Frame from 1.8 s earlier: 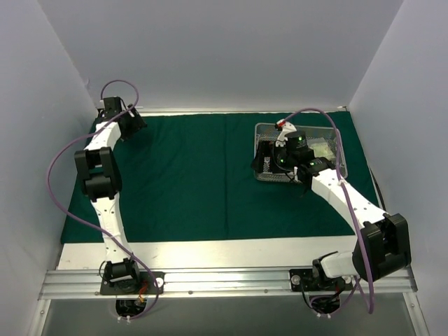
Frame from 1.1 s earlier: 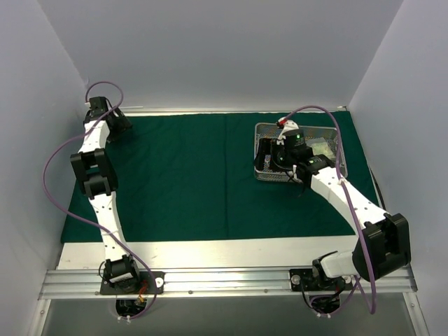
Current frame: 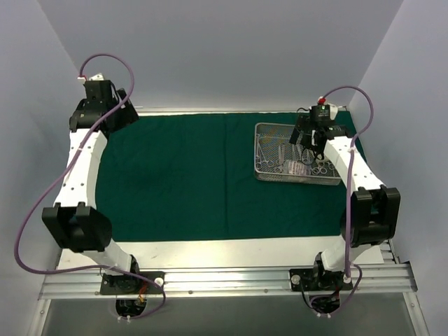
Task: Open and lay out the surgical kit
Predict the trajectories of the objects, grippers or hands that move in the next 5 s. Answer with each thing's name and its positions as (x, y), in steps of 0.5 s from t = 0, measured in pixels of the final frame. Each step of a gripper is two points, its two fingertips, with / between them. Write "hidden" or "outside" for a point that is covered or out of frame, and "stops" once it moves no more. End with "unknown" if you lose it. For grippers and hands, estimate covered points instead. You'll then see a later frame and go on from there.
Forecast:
clear packet with pale green contents: (321, 150) (321, 150) (321, 150) (321, 150) (321, 150) (320, 150) (287, 126) (245, 119) (231, 130) (231, 133) (230, 134)
left gripper: (126, 125)/(138, 118) (147, 167)/(159, 165) (149, 174)/(161, 171) (150, 177)/(162, 175) (150, 180)/(162, 178) (150, 181)/(163, 178) (151, 181)/(163, 178) (152, 181)/(164, 178) (150, 181)/(162, 179) stops
right gripper: (291, 143)/(305, 147) (306, 141)/(320, 143) (319, 142)/(330, 144) (314, 150)/(327, 151) (309, 152)/(321, 153) (313, 153)/(317, 153) (283, 134)/(287, 134) (242, 127)/(246, 128) (226, 135)/(230, 135) stops

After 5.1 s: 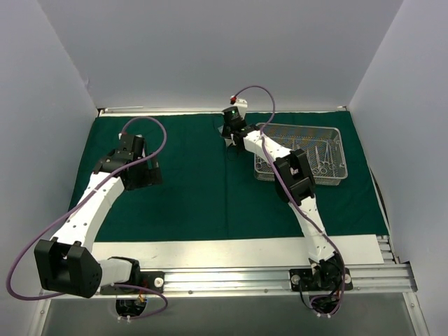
clear packet with pink contents: hidden hidden hidden hidden hidden hidden hidden hidden (295, 167) (296, 163) (291, 153)
right gripper: (225, 138)/(228, 139) (223, 139)/(227, 140) (223, 139)/(226, 140) (222, 139)/(226, 140) (222, 135)/(230, 136) (232, 135)/(245, 136) (253, 145)/(266, 144) (274, 154)/(287, 153) (286, 162)/(296, 160) (290, 160)/(294, 158) (289, 148)/(293, 147)

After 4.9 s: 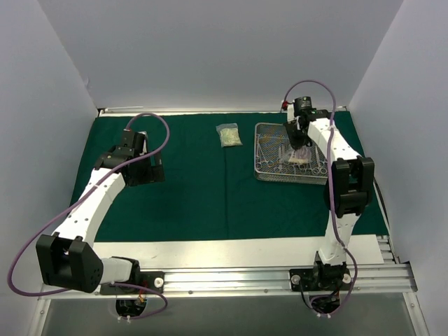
clear packet with pink contents: (298, 154) (274, 150) (251, 145) (242, 144) (238, 145) (229, 145) (220, 144) (210, 144) (204, 136) (202, 134) (201, 138)
left gripper: (151, 182)/(164, 180) (162, 174)/(175, 170) (173, 167)/(187, 160) (197, 163)/(207, 156) (225, 160)/(229, 154) (225, 158)/(228, 153) (217, 157)/(219, 154) (208, 156)/(210, 154) (202, 147)/(204, 145) (199, 144)/(201, 142) (193, 149)/(195, 148)
right gripper: (295, 149)/(298, 148) (274, 143)/(277, 144) (253, 137)/(255, 139) (245, 136)/(247, 139) (240, 137)/(243, 140) (241, 136)/(246, 141) (243, 134)/(250, 140) (246, 131)/(255, 140) (255, 133)/(266, 141) (260, 143)/(271, 149) (259, 145)/(271, 152)

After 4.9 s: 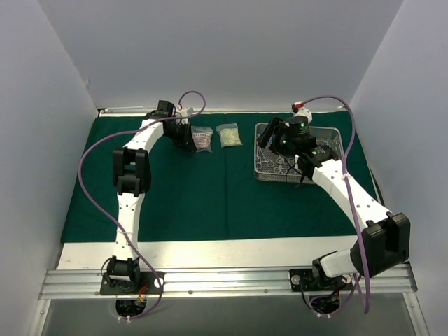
steel ring-handled forceps: (262, 155) (262, 155) (262, 155) (262, 155) (262, 155) (262, 155) (262, 155) (262, 155) (263, 154) (267, 153) (271, 152)
left gripper: (193, 150)/(195, 148) (192, 147)/(194, 145) (189, 146)/(195, 144) (171, 136)/(186, 133) (153, 138)/(171, 135) (141, 154)/(157, 150) (129, 169)/(144, 166) (128, 175)/(142, 172) stops
right gripper: (259, 145)/(271, 152) (257, 146)/(270, 152) (257, 147)/(270, 153) (261, 144)/(274, 149) (264, 145)/(277, 147) (266, 149)/(278, 150) (268, 153)/(279, 152) (263, 157)/(273, 156) (264, 157)/(270, 156) (266, 156)/(270, 155) (270, 156)/(273, 155)

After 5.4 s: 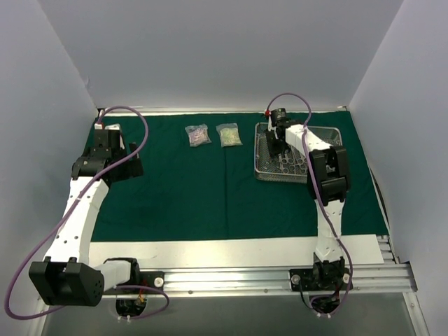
steel ring-handled forceps: (275, 150) (276, 150) (274, 151) (274, 144) (242, 148) (228, 165) (230, 173) stops
left gripper: (130, 178)/(143, 174) (130, 178)/(143, 174) (130, 177)/(143, 174) (131, 177)/(145, 174) (133, 175)/(146, 172) (134, 174)/(148, 172) (134, 174)/(148, 171) (134, 174)/(148, 171) (135, 174)/(148, 171) (135, 174)/(148, 171) (138, 182)/(151, 179)
right gripper: (272, 156)/(275, 155) (272, 155)/(275, 155) (272, 153)/(275, 152) (273, 144)/(276, 144) (242, 147)/(245, 147) (228, 163)/(231, 163) (228, 172)/(231, 172) (228, 172)/(232, 172) (230, 166)/(237, 166) (240, 146)/(248, 146) (297, 141)/(305, 143)

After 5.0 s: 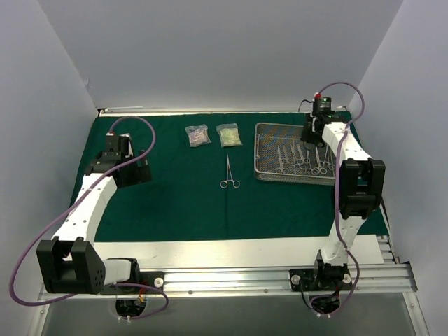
steel ring-handled forceps: (327, 158) (327, 158) (328, 158) (329, 158) (329, 157) (328, 157) (324, 156) (320, 155) stops
right gripper: (302, 141)/(309, 143) (315, 153)/(322, 155) (320, 152)/(326, 154) (324, 152)/(330, 154) (325, 153)/(330, 155) (325, 154)/(329, 155) (322, 153)/(326, 154) (318, 152)/(321, 154) (312, 151)/(316, 153) (313, 147)/(319, 149) (314, 152)/(320, 154)

